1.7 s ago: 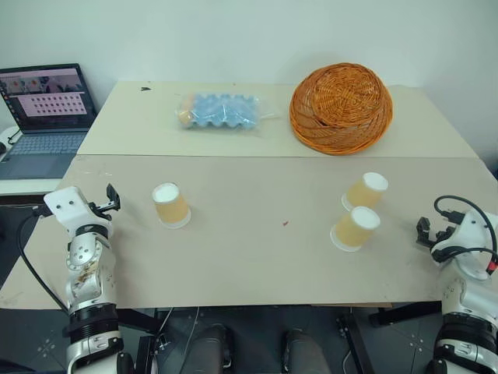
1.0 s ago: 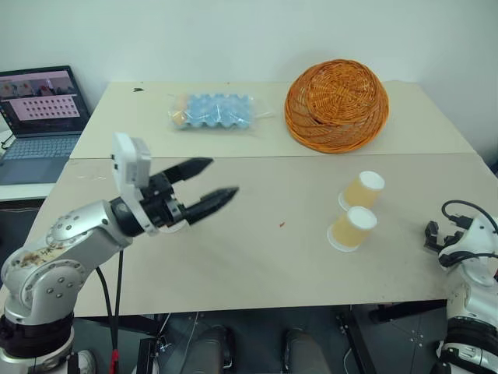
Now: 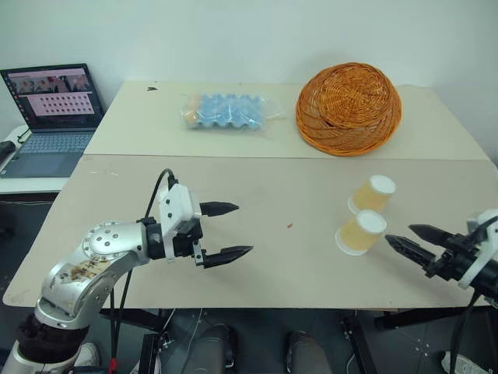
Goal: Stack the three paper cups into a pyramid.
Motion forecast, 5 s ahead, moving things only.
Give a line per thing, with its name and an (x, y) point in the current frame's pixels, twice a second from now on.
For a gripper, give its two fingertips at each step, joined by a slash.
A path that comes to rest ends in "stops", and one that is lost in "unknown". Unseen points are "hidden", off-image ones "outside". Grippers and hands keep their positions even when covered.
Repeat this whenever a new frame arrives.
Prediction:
yellow paper cup: (360, 231) (361, 231) (363, 231) (345, 226) (296, 215) (263, 211) (256, 211) (254, 211) (258, 210) (265, 208) (267, 208)
right gripper: (384, 236)/(409, 226) (370, 231)/(395, 221) (356, 226)/(381, 216) (331, 221)/(354, 210) (284, 214)/(301, 198) (252, 213)/(265, 193) (244, 214)/(257, 194) (241, 215)/(257, 190) (253, 217)/(267, 191) (293, 224)/(306, 201) (354, 219)/(377, 206)

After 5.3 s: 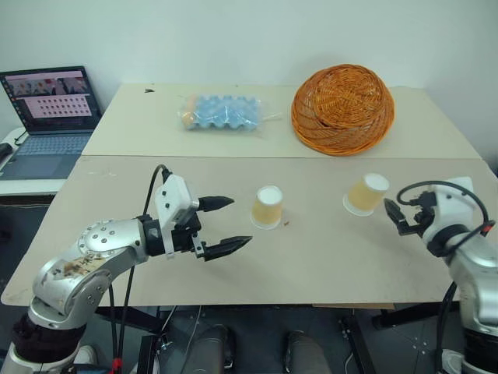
yellow paper cup: (366, 195) (363, 191) (360, 188) (359, 188) (342, 195) (321, 203) (308, 214) (296, 210) stops
right gripper: (384, 199)/(417, 195) (363, 190)/(390, 185) (351, 176)/(377, 173) (348, 174)/(373, 171) (334, 183)/(356, 175) (316, 195)/(333, 180) (303, 208)/(317, 189) (291, 205)/(305, 186) (288, 206)/(302, 187) (291, 212)/(304, 189) (333, 228)/(348, 204)

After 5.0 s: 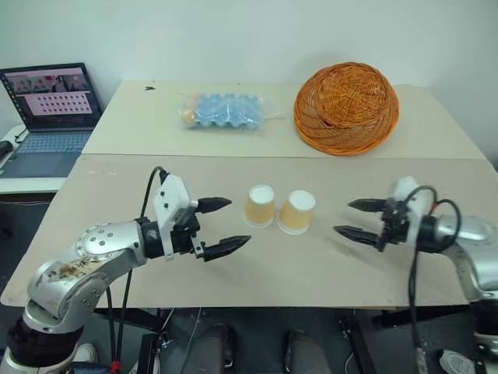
yellow paper cup: hidden (178, 204) (180, 204) (178, 203) (177, 201) (203, 159) (275, 144) (294, 165) (295, 172) (296, 179) (295, 181)
left gripper: (232, 202)/(251, 236) (170, 174)/(210, 188) (152, 192)/(191, 201) (153, 188)/(187, 195) (158, 182)/(186, 187) (189, 133)/(215, 143) (277, 110)/(291, 132) (303, 133)/(312, 158) (305, 139)/(313, 167) (307, 146)/(313, 177) (292, 137)/(302, 166)
right gripper: (333, 228)/(348, 204) (325, 245)/(334, 203) (320, 238)/(329, 199) (320, 237)/(330, 199) (320, 237)/(331, 199) (321, 232)/(334, 197) (323, 229)/(342, 197) (326, 230)/(348, 200) stops

